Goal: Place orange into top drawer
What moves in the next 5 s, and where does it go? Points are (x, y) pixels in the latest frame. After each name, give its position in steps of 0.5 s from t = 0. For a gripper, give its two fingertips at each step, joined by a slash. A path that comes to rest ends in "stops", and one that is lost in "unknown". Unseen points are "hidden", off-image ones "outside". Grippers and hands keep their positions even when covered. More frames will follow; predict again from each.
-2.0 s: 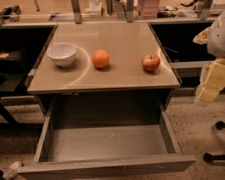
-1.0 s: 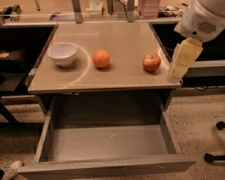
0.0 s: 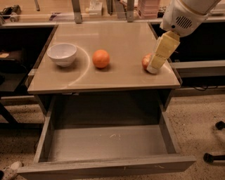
robot gripper with yellow fingers: (151, 71)/(152, 60) (129, 67)/(131, 56) (111, 62)/(113, 52) (107, 63)/(109, 52) (102, 64)/(105, 53) (100, 67)/(103, 55) (96, 72)/(99, 59) (96, 72)/(100, 59) (98, 71)/(101, 57) (98, 69)/(101, 57) (98, 66)/(100, 57)

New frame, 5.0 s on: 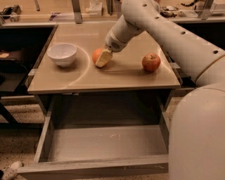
orange: (101, 57) (103, 60) (105, 63) (106, 68) (104, 76) (107, 89) (111, 116) (111, 126) (107, 131) (101, 134) (99, 134)
robot gripper with yellow fingers: (98, 66)/(100, 57) (99, 70)/(102, 59) (101, 73)/(103, 62) (100, 78)/(103, 66) (97, 87)/(101, 73) (99, 99)/(102, 85) (103, 126)/(105, 112) (103, 134)/(105, 122) (99, 139)/(101, 127) (93, 141)/(96, 130) (91, 141)/(94, 130)

